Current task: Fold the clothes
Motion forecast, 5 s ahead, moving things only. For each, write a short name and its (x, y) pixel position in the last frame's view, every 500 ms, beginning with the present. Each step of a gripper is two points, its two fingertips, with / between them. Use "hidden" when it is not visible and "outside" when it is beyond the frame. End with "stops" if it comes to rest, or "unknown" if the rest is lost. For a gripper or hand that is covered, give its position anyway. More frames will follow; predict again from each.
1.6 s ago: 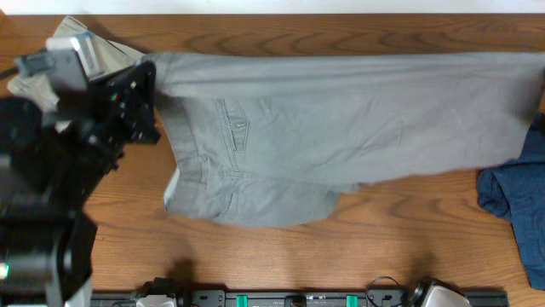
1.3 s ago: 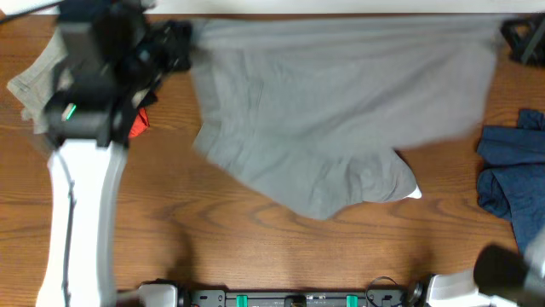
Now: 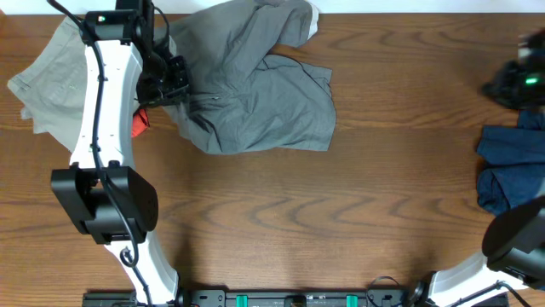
gray shorts: (249, 84) (249, 84) (249, 84) (274, 85) (300, 87) (304, 112) (307, 137) (306, 142) (305, 142) (309, 144) (319, 147)
robot's left gripper: (186, 98)/(187, 98) (178, 99)/(178, 99) (177, 99)/(178, 99) (177, 99)/(178, 99) (210, 114)/(211, 114) (212, 185)/(213, 185) (195, 178)/(198, 178) (190, 167)/(197, 166) (189, 162)/(200, 159) (189, 161)/(200, 159) (182, 163)/(207, 157)
robot's right gripper: (479, 89)/(482, 91) (353, 138)/(365, 139) (309, 148)/(324, 151) (335, 146)/(335, 146) (429, 154)/(429, 154) (441, 202)/(441, 202) (432, 198)/(448, 206) (427, 114)/(442, 121) (382, 86)/(401, 91) (397, 102)/(397, 102) (422, 125)/(435, 134)

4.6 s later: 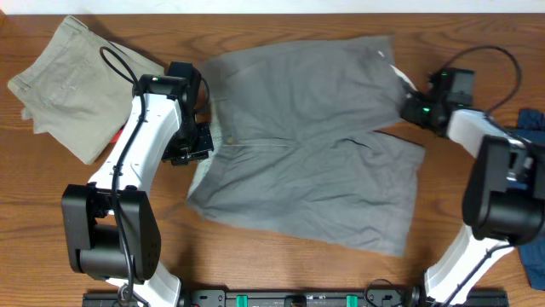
gray shorts: (310, 145) (321, 147) (325, 148) (326, 148) (327, 148) (327, 148) (327, 148) (327, 148) (327, 143) (317, 132) (314, 113)
robot's left gripper: (189, 161)/(200, 159) (181, 163)/(209, 157) (185, 193)/(211, 182) (209, 191)/(210, 190) (209, 195)/(209, 194) (209, 195)/(209, 194) (208, 195)/(209, 194) (209, 194)/(210, 194) (209, 194)/(209, 194) (203, 186)/(203, 185) (203, 158)/(204, 157)
robot's right gripper: (409, 110)/(409, 110) (423, 132)/(438, 142) (397, 195)/(415, 207) (364, 246)/(386, 254) (365, 252)/(374, 262) (368, 247)/(380, 270) (367, 249)/(374, 273) (367, 248)/(370, 261) (372, 243)/(372, 243) (399, 197)/(399, 197) (419, 119)/(419, 119)

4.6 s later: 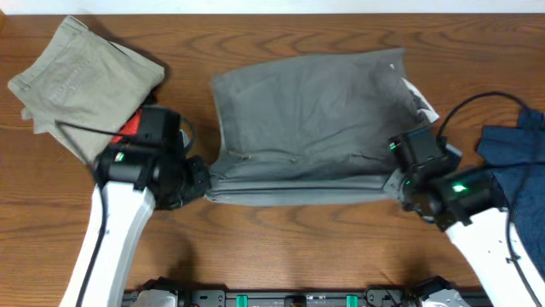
gray shorts: (315, 130) (313, 109) (306, 104) (303, 102) (303, 101) (307, 101) (305, 109) (286, 118) (277, 123) (283, 121) (291, 124)
robot's left gripper: (201, 189)/(202, 189) (203, 144)/(204, 143) (203, 71)/(204, 71) (184, 92)/(208, 78) (195, 113)/(219, 98) (233, 116)/(235, 115) (224, 119)/(225, 119) (225, 116)/(226, 116) (223, 120)/(224, 120) (231, 113)/(232, 113) (293, 104)/(294, 104)
robot's right gripper: (406, 190)/(406, 190) (417, 100)/(417, 100) (392, 60)/(392, 60) (378, 56)/(405, 60) (373, 102)/(402, 104) (375, 108)/(399, 110) (353, 81)/(360, 81) (258, 156)/(264, 154) (275, 137)/(286, 135) (342, 137)/(353, 137) (319, 150)/(329, 150)

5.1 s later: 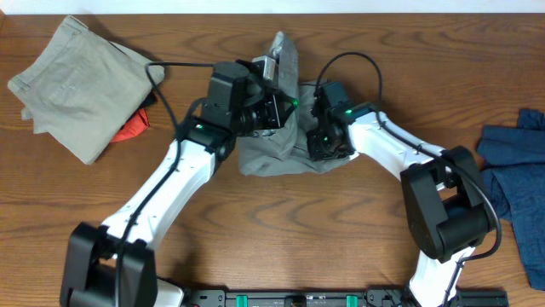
gray shorts: (293, 125) (307, 133) (310, 137) (316, 139) (318, 142) (318, 144) (317, 144) (269, 130) (189, 107) (109, 84) (82, 82)
robot's left gripper: (297, 104)/(298, 104) (282, 96)/(299, 93) (246, 85)/(264, 81) (258, 101)/(275, 98) (257, 149)/(270, 147) (244, 105)/(280, 110) (274, 103)/(301, 115) (289, 128)/(293, 130) (250, 99)/(251, 99) (59, 45)/(60, 45) (21, 119)/(49, 92)
robot's right gripper: (312, 154)/(323, 153) (340, 161)/(355, 162) (339, 108)/(354, 107) (321, 171)/(333, 170) (355, 138)/(379, 134) (358, 133)/(383, 128) (355, 137)/(380, 133) (355, 139)/(380, 135) (390, 117)/(423, 117) (398, 118)/(432, 119) (396, 118)/(430, 120)

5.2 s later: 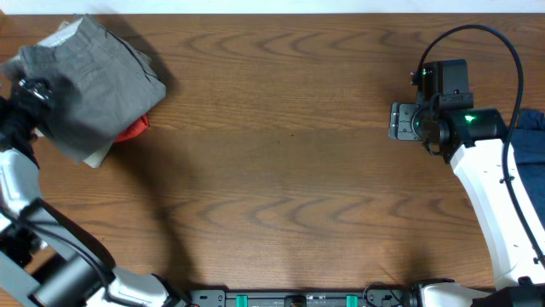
robot's left gripper: (16, 99)/(44, 74) (53, 43)/(93, 28) (193, 132)/(233, 130) (183, 155)/(226, 155) (157, 172)/(205, 174) stops
robot's right gripper: (395, 118)/(430, 120) (392, 118)/(432, 120) (392, 125)/(435, 131) (404, 139)/(442, 146) (410, 206)/(456, 214) (408, 217)/(454, 226) (410, 217)/(456, 224) (416, 181)/(465, 184) (397, 171)/(444, 170) stops

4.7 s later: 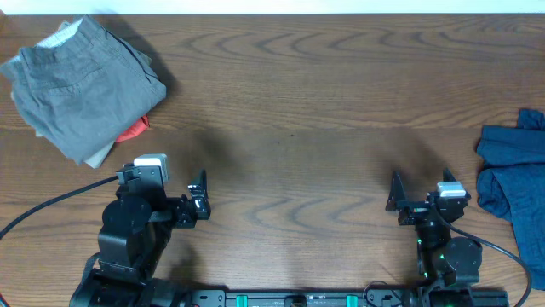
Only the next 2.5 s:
robot's left gripper: (157, 174)/(204, 175) (157, 174)/(204, 175) (144, 186)/(192, 184) (150, 179)/(193, 177) (148, 175)/(192, 173) (148, 175)/(192, 173)

